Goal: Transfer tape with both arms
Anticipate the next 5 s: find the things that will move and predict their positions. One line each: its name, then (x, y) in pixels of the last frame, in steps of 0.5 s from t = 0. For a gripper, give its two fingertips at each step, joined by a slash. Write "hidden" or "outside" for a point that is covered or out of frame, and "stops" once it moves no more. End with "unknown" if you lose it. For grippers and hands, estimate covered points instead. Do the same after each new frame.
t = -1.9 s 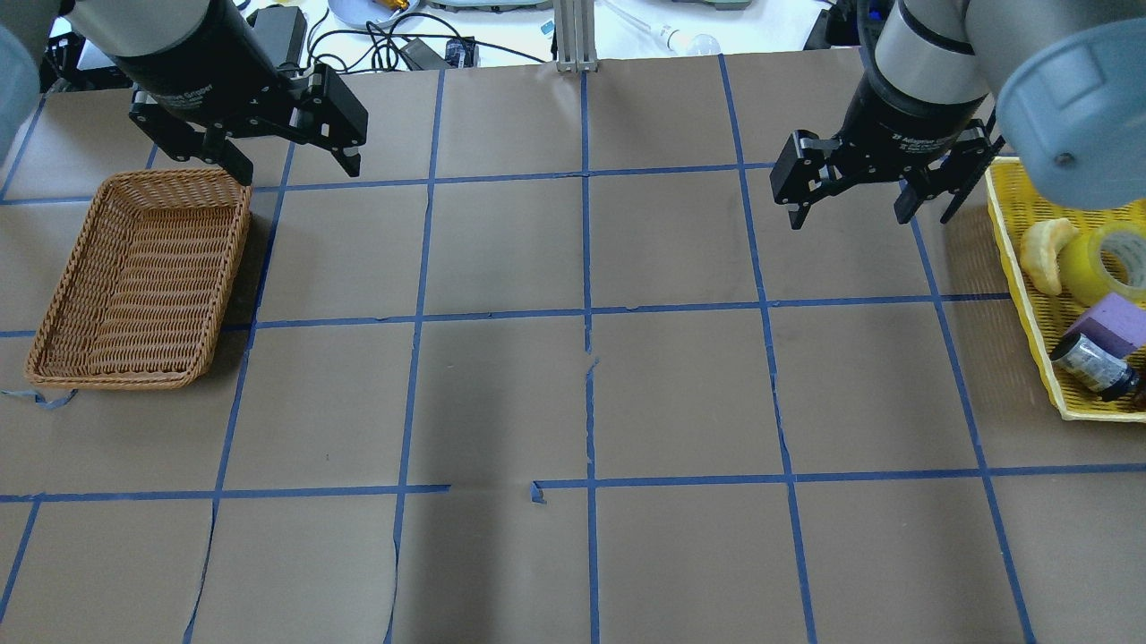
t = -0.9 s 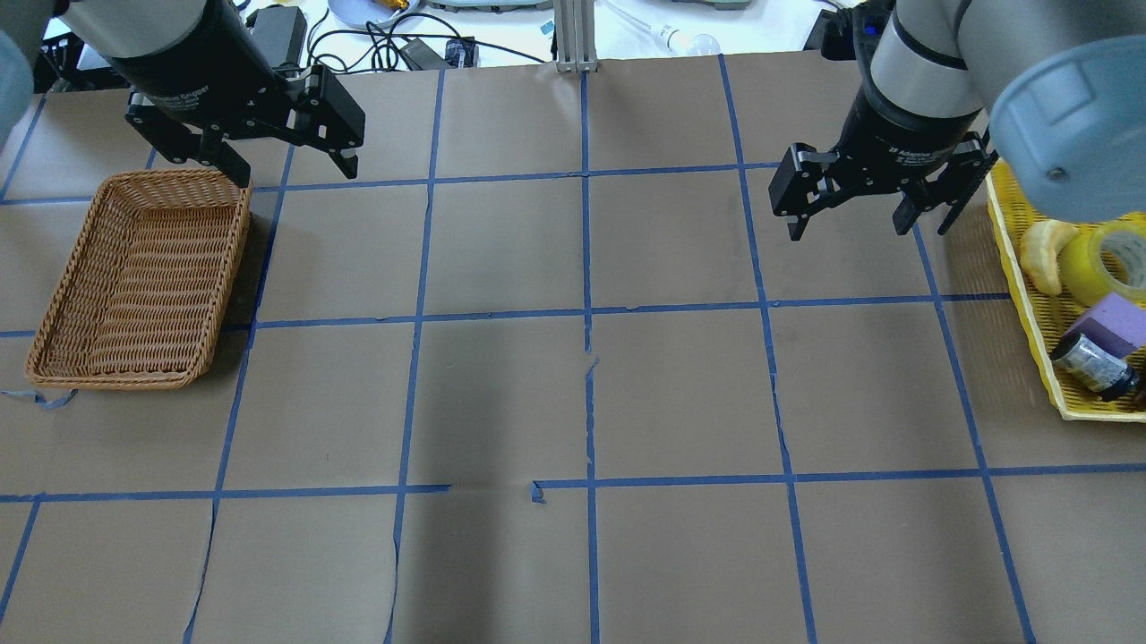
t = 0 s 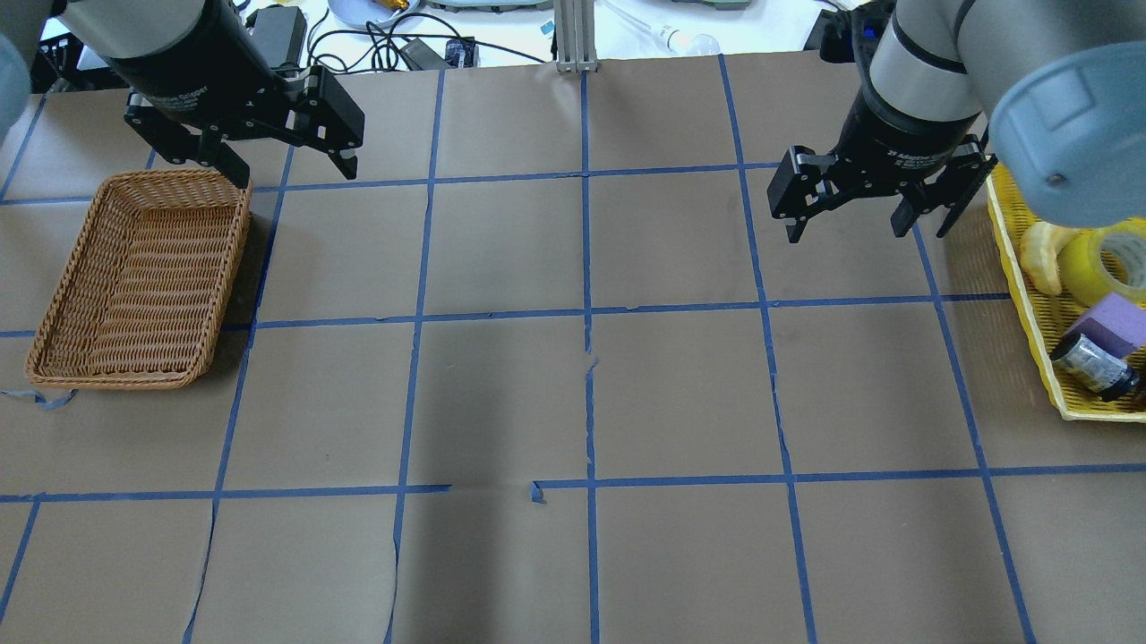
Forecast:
yellow tape roll: (1108, 265) (1108, 265) (1108, 265) (1108, 265) (1108, 265) (1108, 265) (1108, 265) (1117, 269) (1134, 252) (1058, 211) (767, 209)
robot's left gripper: (251, 180)/(349, 170) (251, 180)/(350, 171) (251, 180)/(350, 171) (250, 180)/(349, 171) (250, 180)/(349, 170) (247, 178)/(346, 167) (243, 175)/(341, 165) (231, 176)/(330, 164) stops
robot's right gripper: (794, 235)/(891, 230) (792, 236)/(888, 231) (800, 221)/(895, 217) (910, 170)/(1001, 168) (1058, 195)/(1142, 198) (1084, 237)/outside (1064, 256)/(1133, 264) (1080, 261)/(1110, 265) (1107, 238)/(1124, 240) (1009, 191)/(1028, 193) (729, 182)/(745, 187)

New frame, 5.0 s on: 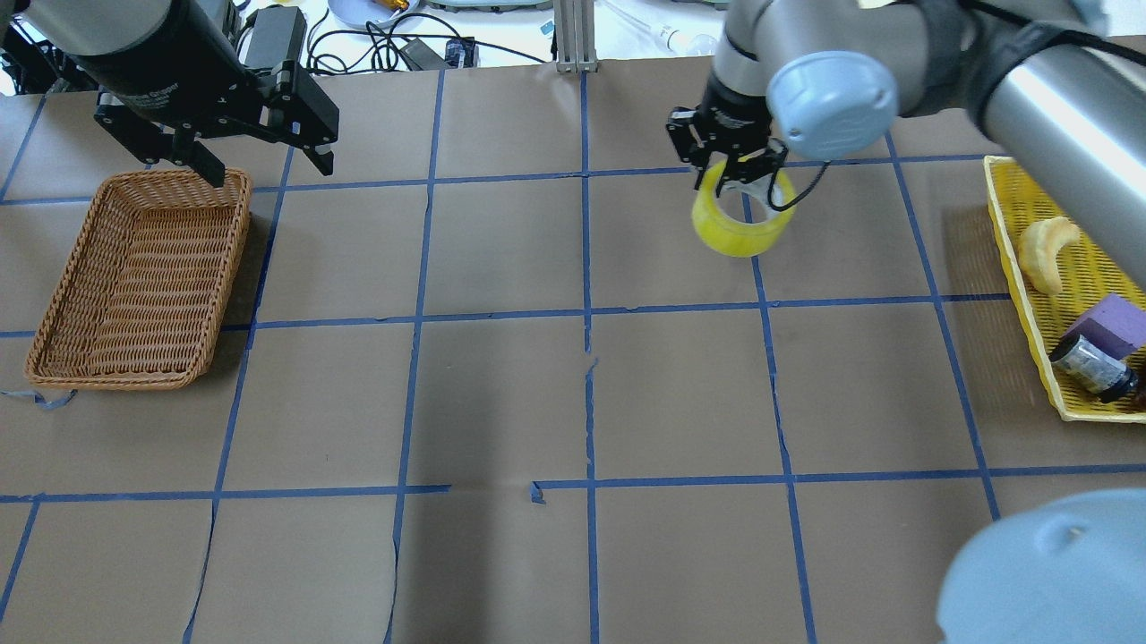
yellow tape roll: (743, 209) (613, 240) (584, 276) (598, 301) stops
robot's left gripper: (227, 178)/(326, 166) (225, 177)/(324, 165) (224, 178)/(324, 165) (223, 178)/(323, 165) (224, 180)/(324, 167) (226, 183)/(325, 170) (238, 192)/(335, 182) (352, 218)/(435, 196) (509, 313)/(564, 270) (548, 350)/(594, 309) (562, 341)/(589, 317)
robot's right gripper: (711, 183)/(727, 189) (578, 213)/(590, 220) (548, 248)/(559, 256) (566, 271)/(579, 279) (547, 211)/(600, 249) (697, 158)/(772, 184) (801, 167)/(894, 167) (807, 179)/(901, 176) (813, 179)/(908, 175) stops

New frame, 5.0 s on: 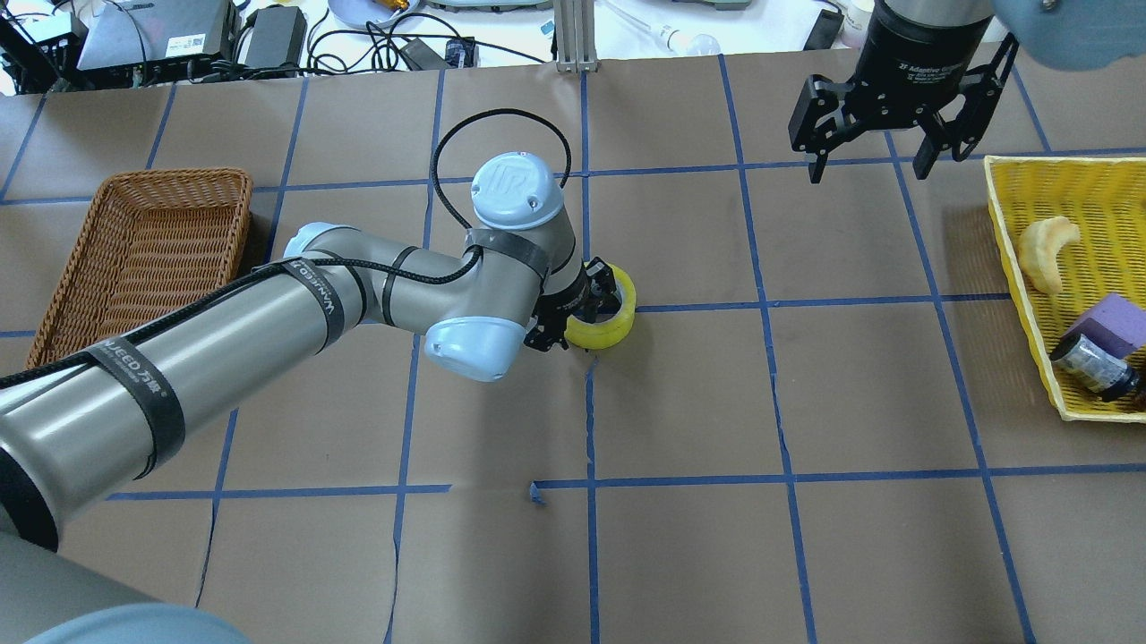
yellow tape roll: (595, 306) (602, 303) (577, 260) (407, 224) (185, 243) (132, 262) (144, 293) stops
robot's left gripper: (562, 341)/(589, 317) (572, 329)/(584, 318) (541, 283)/(555, 273) (369, 225)/(387, 223) (139, 228)/(158, 232) (40, 250)/(59, 254) (41, 235)/(88, 244) (67, 164)/(155, 169) (238, 172)/(340, 170) (293, 203)/(391, 204) (288, 216)/(386, 218)
robot's right gripper: (817, 177)/(914, 173) (817, 177)/(914, 173) (817, 177)/(913, 174) (816, 177)/(913, 174) (816, 178)/(912, 175) (815, 178)/(912, 175) (815, 180)/(911, 177) (815, 180)/(912, 177) (814, 179)/(911, 177) (804, 179)/(904, 174) (801, 206)/(900, 201)

